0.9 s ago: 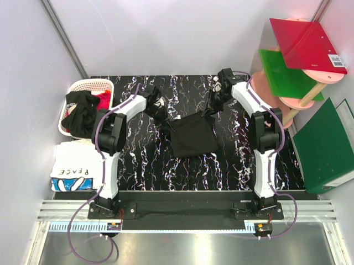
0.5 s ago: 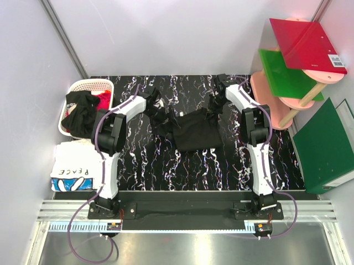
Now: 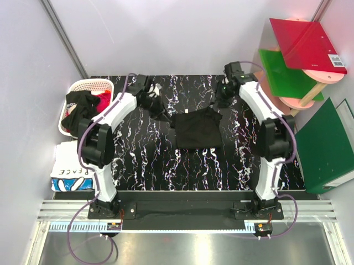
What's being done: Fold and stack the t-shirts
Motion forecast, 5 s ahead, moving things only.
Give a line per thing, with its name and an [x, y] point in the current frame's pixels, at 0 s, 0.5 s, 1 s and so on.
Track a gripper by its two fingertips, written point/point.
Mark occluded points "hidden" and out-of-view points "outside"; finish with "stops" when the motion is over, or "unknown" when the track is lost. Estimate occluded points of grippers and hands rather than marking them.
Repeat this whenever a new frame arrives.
folded black t-shirt: [197, 130] [199, 130] [202, 127] [208, 125] [208, 125] [209, 124] [199, 128] [172, 153] [143, 158] [121, 161] [100, 155]
robot's left gripper: [172, 122]/[172, 122] [188, 127]/[188, 127] [188, 123]/[188, 123] [173, 127]/[184, 118] [185, 134]/[196, 125] [199, 126]/[199, 126] [185, 130]/[185, 130] [158, 155]/[158, 155] [129, 164]/[129, 164] [105, 168]/[105, 168] [87, 159]/[87, 159]
robot's right gripper: [209, 106]/[215, 108] [194, 125]/[194, 125] [203, 122]/[203, 122] [212, 109]/[212, 109] [215, 112]/[215, 112] [217, 115]/[217, 115] [217, 117]/[217, 117] [219, 115]/[219, 115] [218, 118]/[218, 118] [215, 118]/[215, 118] [213, 118]/[213, 118]

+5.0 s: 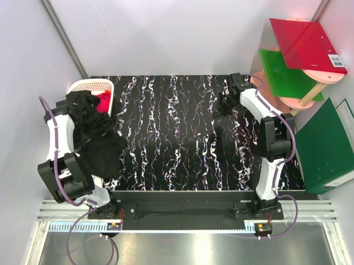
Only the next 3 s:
folded black t-shirt: [100, 155] [92, 157] [83, 164] stops
robot's left gripper: [84, 156]/[84, 156] [76, 163]/[76, 162] [62, 172]/[62, 172] [52, 178]/[68, 165] [79, 161]/[79, 161] [112, 157]/[112, 157] [117, 153]/[122, 152]

